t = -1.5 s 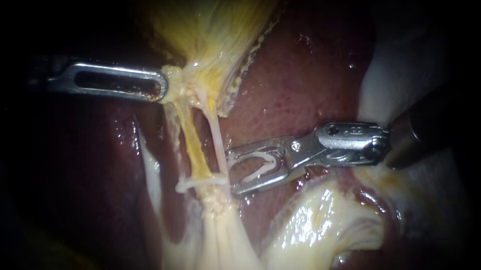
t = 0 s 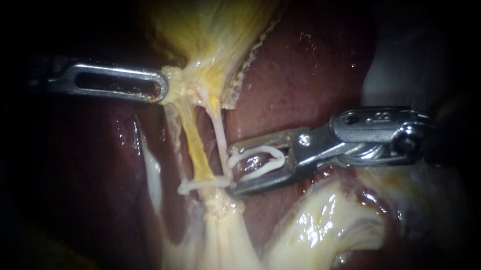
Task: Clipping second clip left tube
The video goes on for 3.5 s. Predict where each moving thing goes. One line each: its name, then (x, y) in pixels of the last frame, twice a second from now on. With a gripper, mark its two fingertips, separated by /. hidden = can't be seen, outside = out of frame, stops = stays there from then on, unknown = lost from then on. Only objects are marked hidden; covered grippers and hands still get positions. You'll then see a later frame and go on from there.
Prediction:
white surgical clip: (256, 163) (245, 163) (239, 164) (234, 162) (229, 159) (214, 165) (195, 183) (187, 185)
right gripper: (229, 148)/(231, 192) (220, 149)/(218, 192) (215, 149)/(211, 192) (212, 147)/(208, 189) (208, 144)/(203, 185) (193, 150)/(189, 191) (172, 172)/(169, 213) (157, 183)/(161, 204)

